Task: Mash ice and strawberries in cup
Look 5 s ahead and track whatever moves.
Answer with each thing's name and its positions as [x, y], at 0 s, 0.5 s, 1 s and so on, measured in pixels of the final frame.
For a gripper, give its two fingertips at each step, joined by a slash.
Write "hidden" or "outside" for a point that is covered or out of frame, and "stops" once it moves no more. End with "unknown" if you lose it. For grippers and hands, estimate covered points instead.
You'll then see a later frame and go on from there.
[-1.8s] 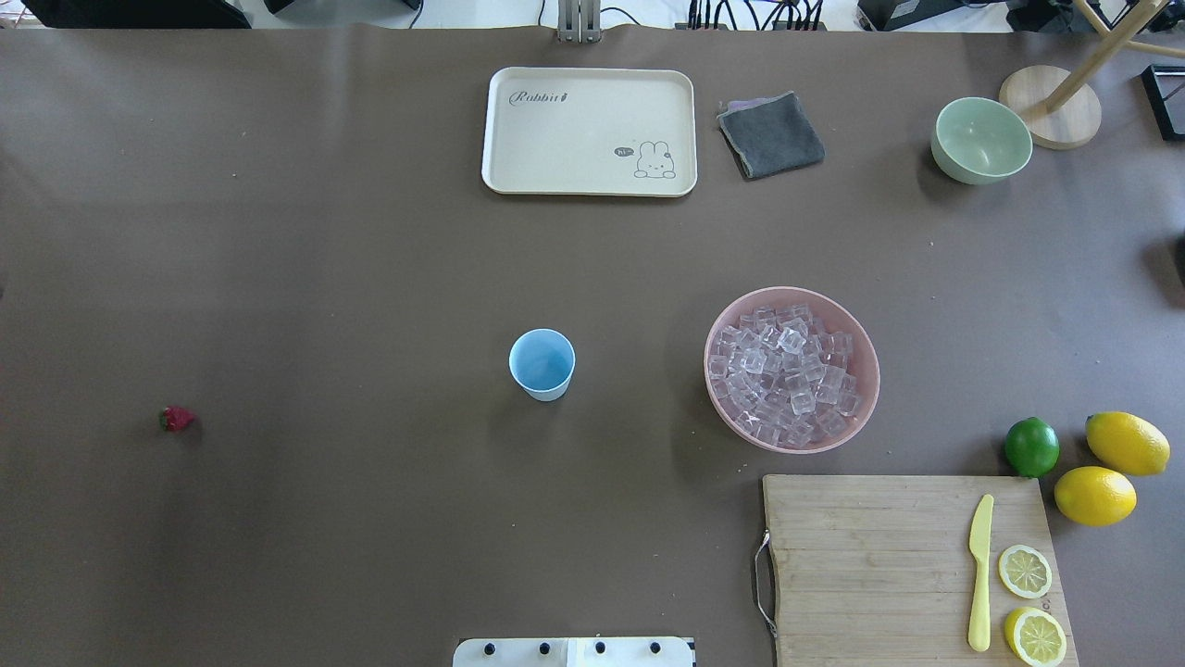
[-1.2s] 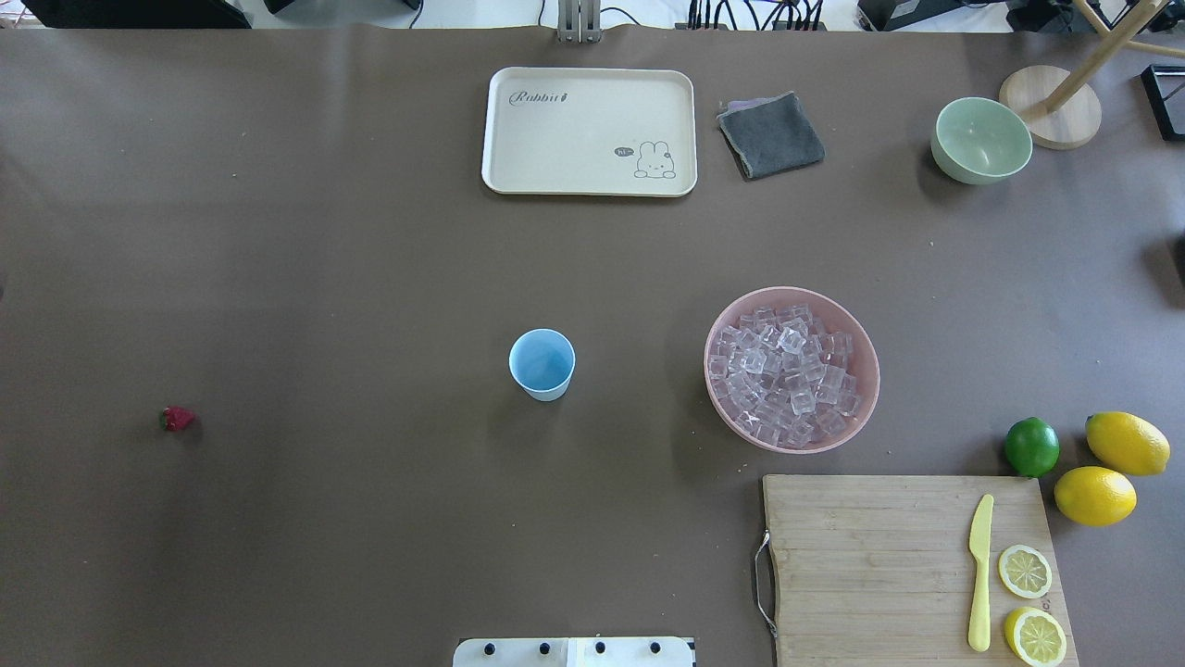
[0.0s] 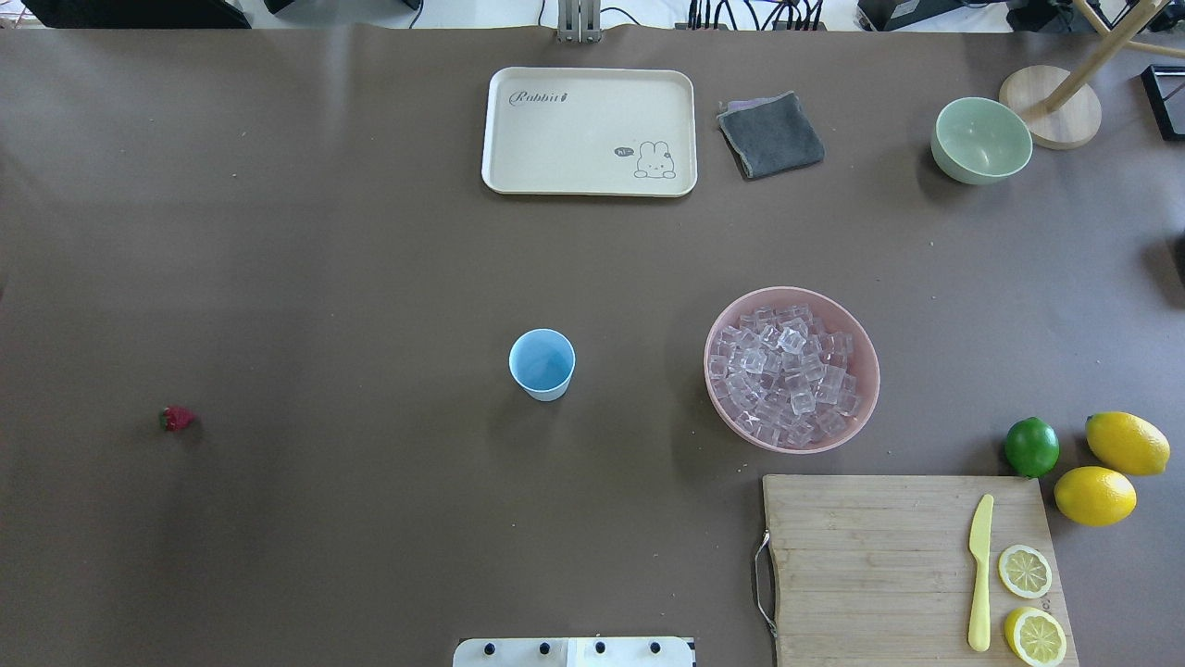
robot's right gripper: outside outside outside [1080, 212]/[1145, 202] [953, 241]/[1022, 227] [831, 270]/[898, 250] [767, 312]/[832, 286] [751, 342]/[815, 313] [754, 343]/[815, 315] [758, 347]/[810, 322] [767, 346]/[794, 333]

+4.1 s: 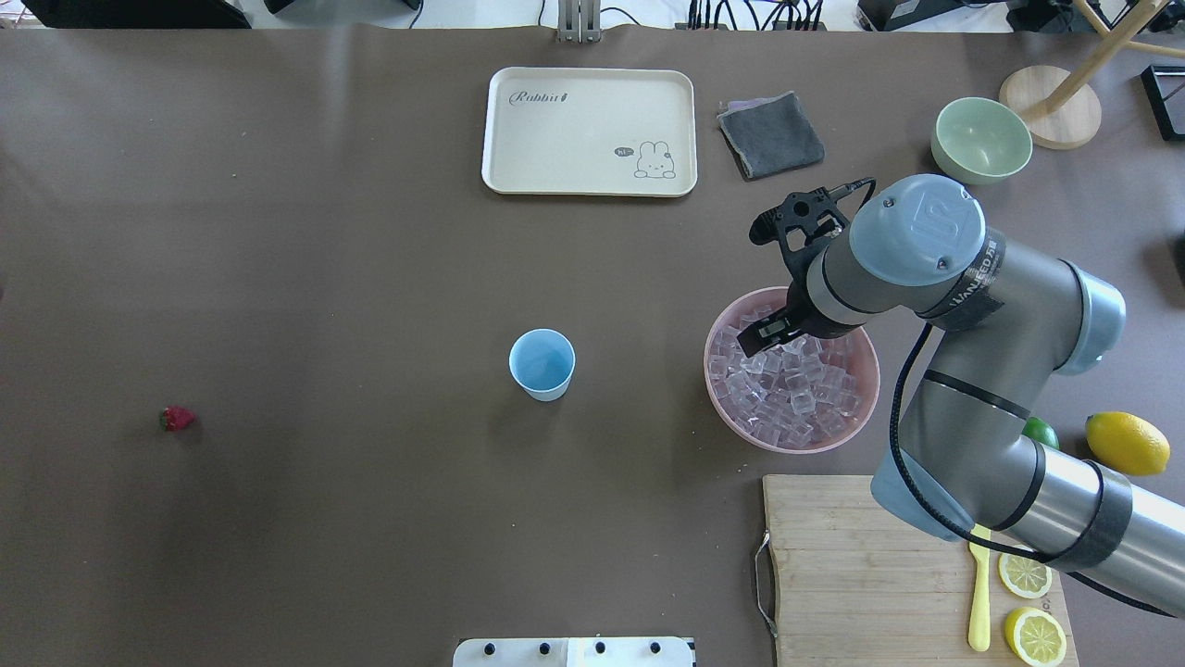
clear ice cube: [776, 346] [778, 343] [781, 340] [783, 337] [717, 324] [649, 310] [577, 321] [551, 362] hidden [537, 372] [537, 372]
robot's right gripper: [755, 344]/[814, 316] [762, 347]/[803, 327] [769, 343]/[792, 332] [772, 326]/[789, 318] [729, 299]/[747, 292] [617, 290]/[637, 286] [544, 320]/[565, 317] [536, 349]/[556, 346] [532, 350]/[565, 346] [553, 351]/[627, 341] [675, 332]/[747, 320]

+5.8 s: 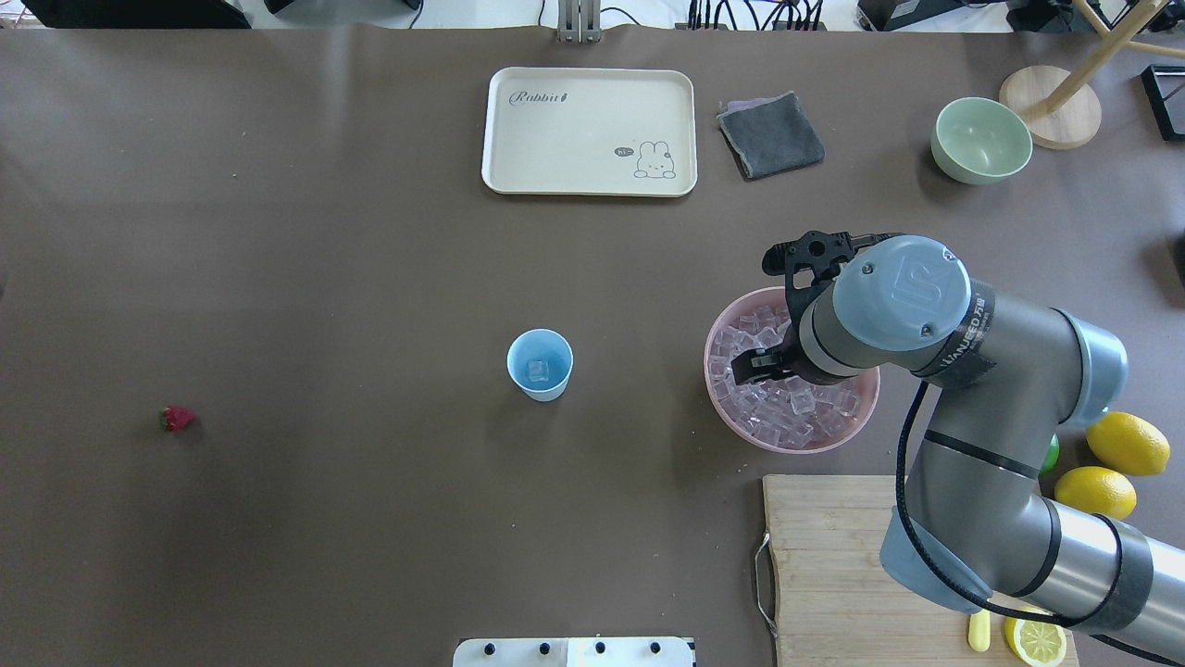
clear ice cube: [778, 406] [778, 406] [778, 406] [779, 405] [782, 403] [785, 402] [769, 378] [685, 350] [603, 340] [536, 339] [539, 345]
robot's right gripper: [753, 375]/[825, 361] [747, 398]/[816, 382] [749, 409]/[810, 394] [755, 410]/[813, 396] [776, 400]/[806, 391] [789, 396]/[808, 390] [779, 372]/[800, 367] [670, 342]/[692, 338] [569, 332]/[592, 329] [521, 331]/[543, 329] [529, 339]/[552, 337]

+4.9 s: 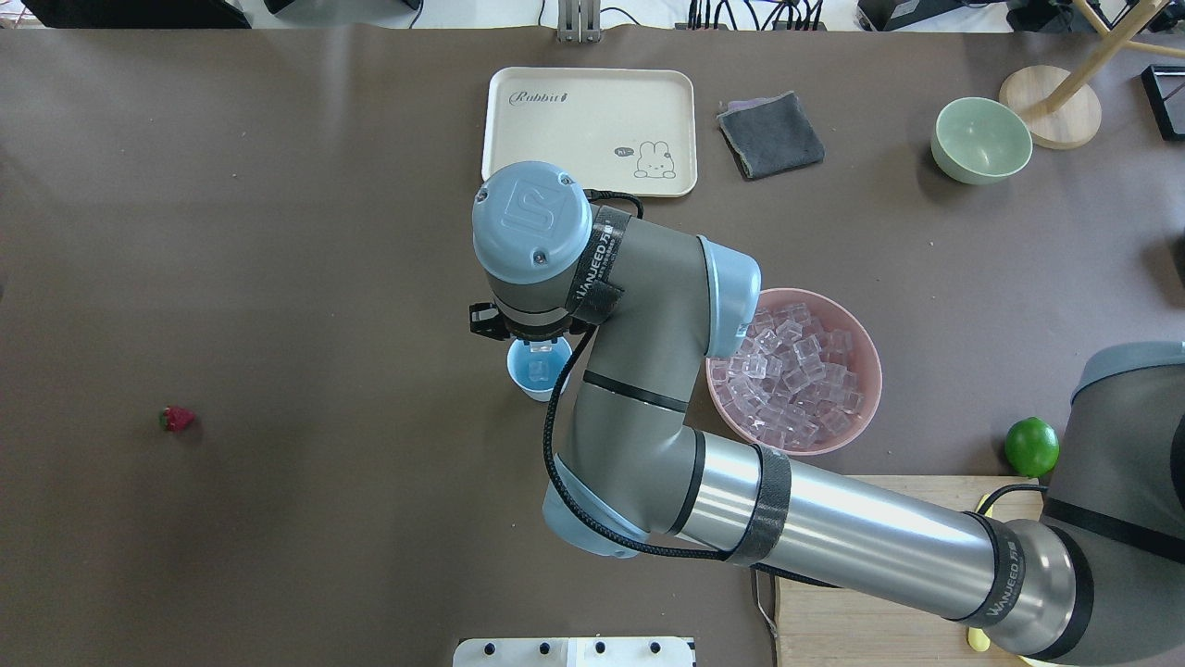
clear ice cube: [539, 343] [540, 361] stops
robot's right gripper: [528, 336]/[550, 334] [521, 356]/[573, 351] [542, 351]/[617, 343] [666, 333]/[741, 323] [722, 342]/[796, 335] [734, 358]/[801, 350] [737, 365]/[792, 357] [725, 365]/[769, 358] [731, 368]/[766, 362] [743, 364]/[767, 360] [745, 356]/[763, 353]

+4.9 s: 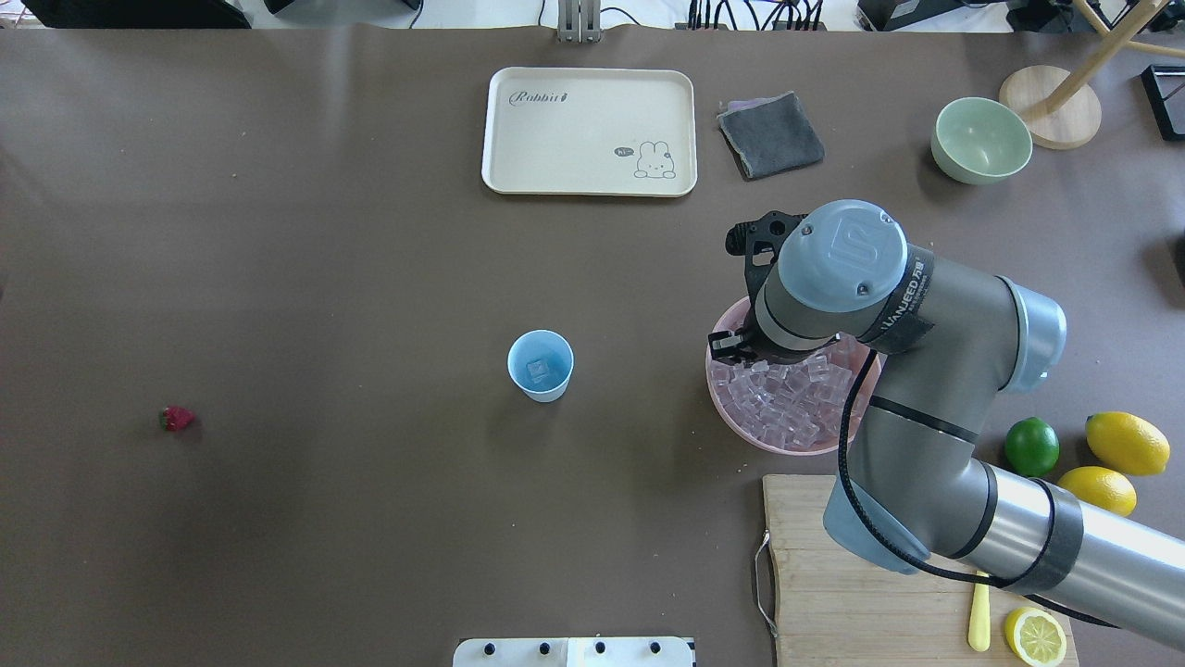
clear ice cube: [746, 361] [712, 334] [616, 307] [559, 322] [535, 336] [543, 353] [543, 363] stops
robot's right gripper: [746, 358]/[764, 356] [707, 332]/[726, 329] [596, 302]/[616, 301] [511, 315]/[531, 315] [522, 327]/[541, 328] [524, 342]/[557, 342] [544, 350]/[619, 346] [640, 325]/[715, 311] [794, 274]/[864, 252] [997, 227]/[1062, 196] [1159, 191]/outside

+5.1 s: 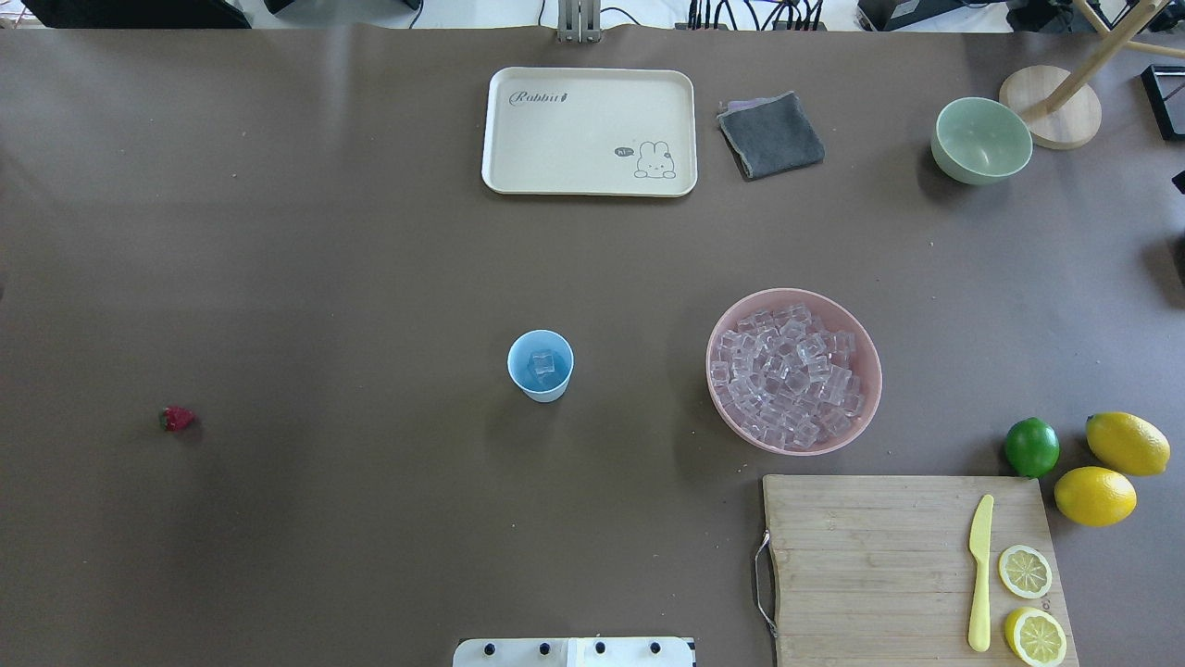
robot's left gripper: outside outside outside outside outside outside outside/[5, 275] [3, 303]/[77, 298] [93, 342]/[162, 345] [130, 383]/[195, 384] [141, 403]/[198, 404]
robot's right gripper: [1176, 187]/outside outside outside outside outside outside outside outside outside outside outside

